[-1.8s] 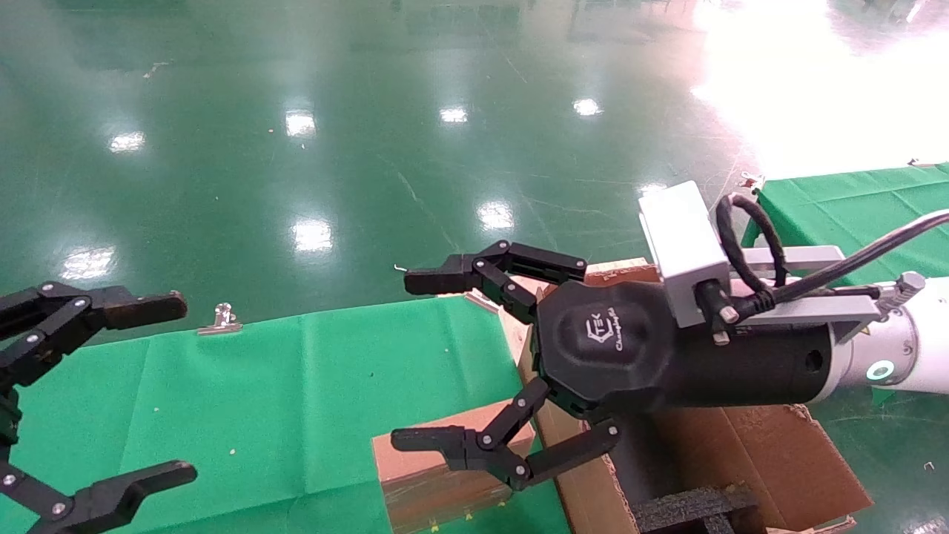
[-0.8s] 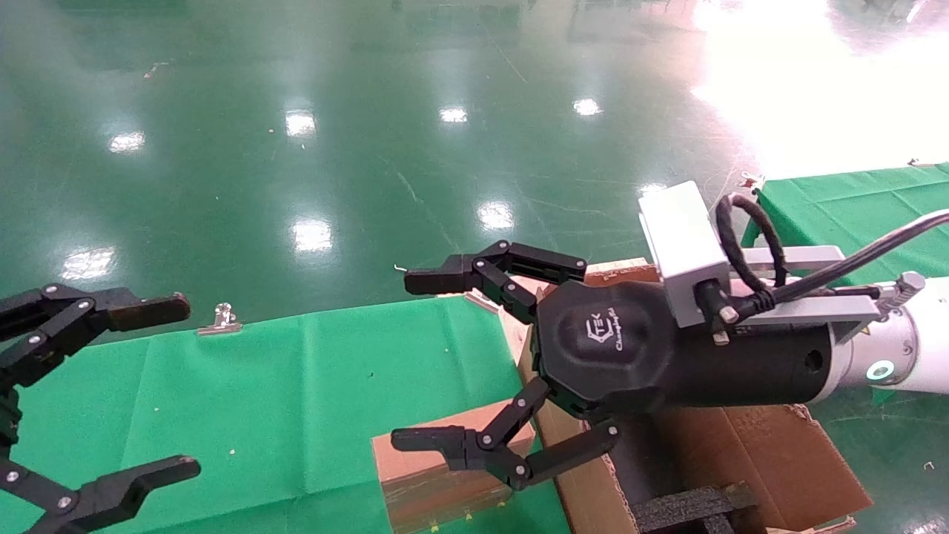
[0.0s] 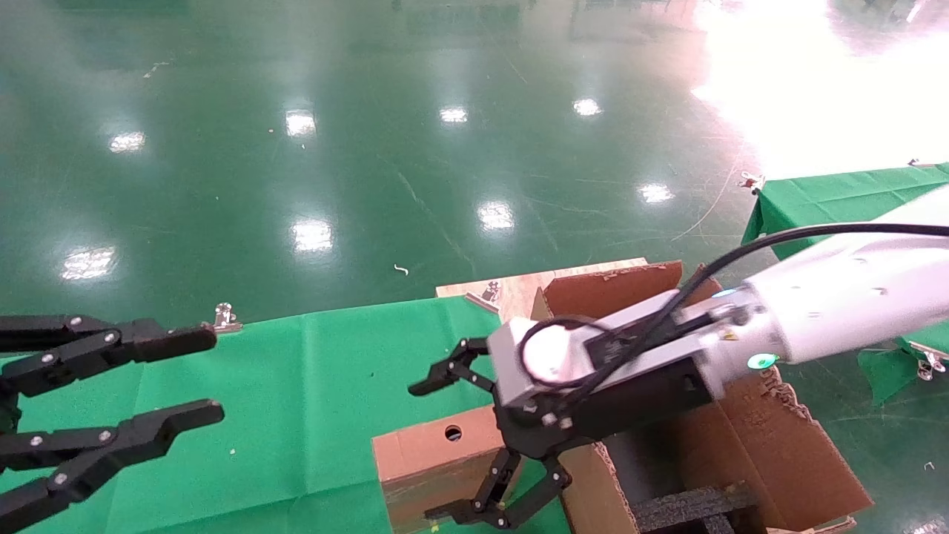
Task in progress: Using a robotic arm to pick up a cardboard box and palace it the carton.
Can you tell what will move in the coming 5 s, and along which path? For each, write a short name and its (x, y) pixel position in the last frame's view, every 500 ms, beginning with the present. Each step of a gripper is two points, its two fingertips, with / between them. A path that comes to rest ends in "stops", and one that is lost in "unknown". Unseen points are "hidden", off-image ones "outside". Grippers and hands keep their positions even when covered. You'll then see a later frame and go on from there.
small brown cardboard box: (455, 466) (455, 466) (455, 466) (456, 466) (457, 470) (458, 473) (479, 360) (503, 252) (583, 257) (685, 295) (743, 334)
robot's left gripper: (103, 442)/(98, 358) (111, 410)/(109, 382) (112, 400)/(111, 392) (111, 409)/(109, 382) (102, 443)/(97, 357) (82, 477)/(77, 338) (73, 489)/(68, 333) stops
robot's right gripper: (432, 504)/(417, 406) (465, 498)/(440, 420) (486, 484)/(454, 417) (490, 485)/(456, 422) (483, 480)/(456, 429) (473, 469)/(459, 442) (484, 384)/(476, 362) (513, 258)/(506, 234) (580, 239)/(574, 217) (718, 275)/(716, 254) (758, 314)/(761, 297)

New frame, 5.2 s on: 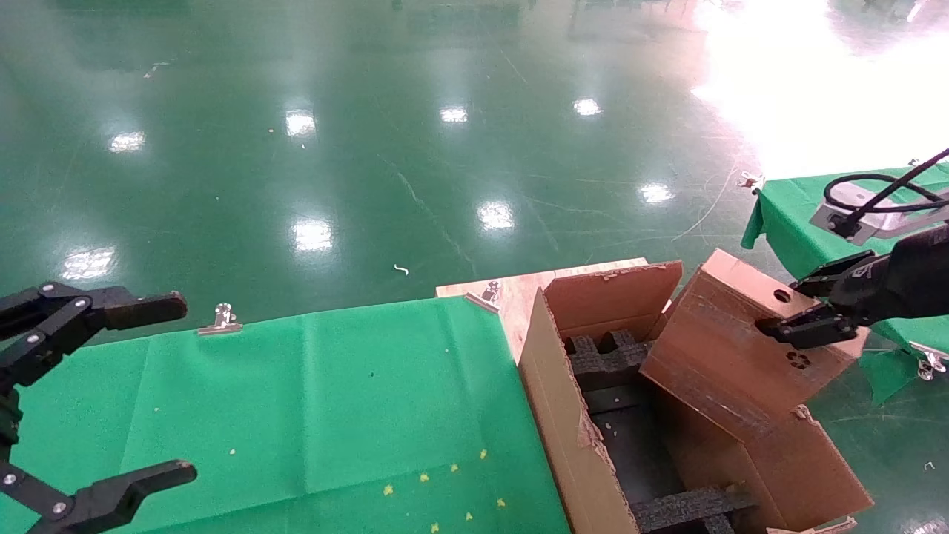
small brown cardboard box: (752, 344) (750, 381) (750, 372) (750, 363) (755, 373) (753, 378) (740, 390) (726, 403) (719, 407) (723, 400) (714, 417)
robot's right gripper: (758, 319)/(764, 305) (759, 346)/(770, 337) (759, 348)/(770, 340) (760, 340)/(773, 333) (760, 353)/(775, 349) (759, 355)/(774, 350) (748, 366)/(762, 361) (729, 378)/(741, 374) (726, 383)/(737, 379) (728, 380)/(740, 376) (718, 406)/(729, 403)

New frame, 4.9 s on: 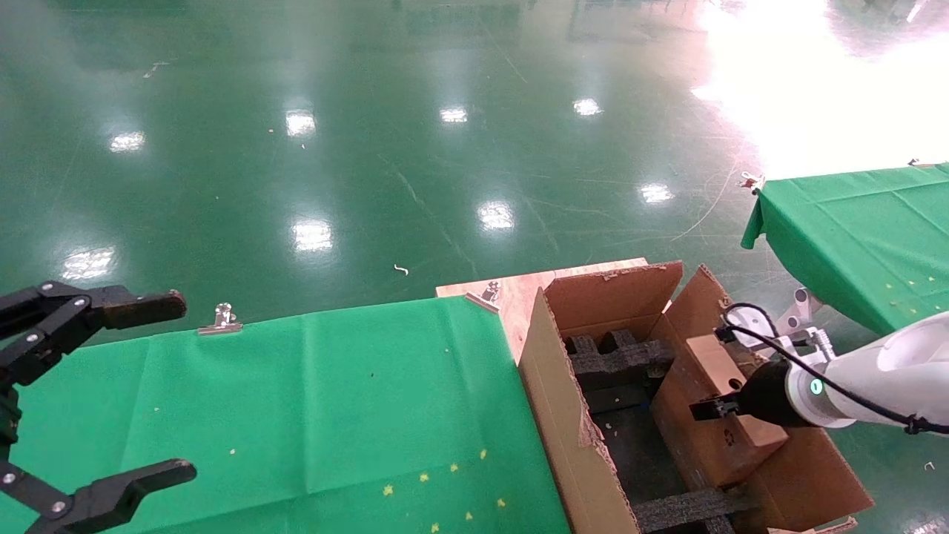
small brown cardboard box: (715, 414) (709, 427) (704, 432) (698, 435) (690, 437) (682, 438) stops
robot's right gripper: (719, 401)/(731, 397) (712, 425)/(723, 421) (702, 440)/(712, 436) (700, 442)/(713, 437) (695, 431)/(722, 421) (678, 400)/(721, 385) (607, 320)/(653, 305) (540, 319)/(585, 303) (518, 330)/(561, 309) (453, 361)/(490, 323) (403, 390)/(431, 328)

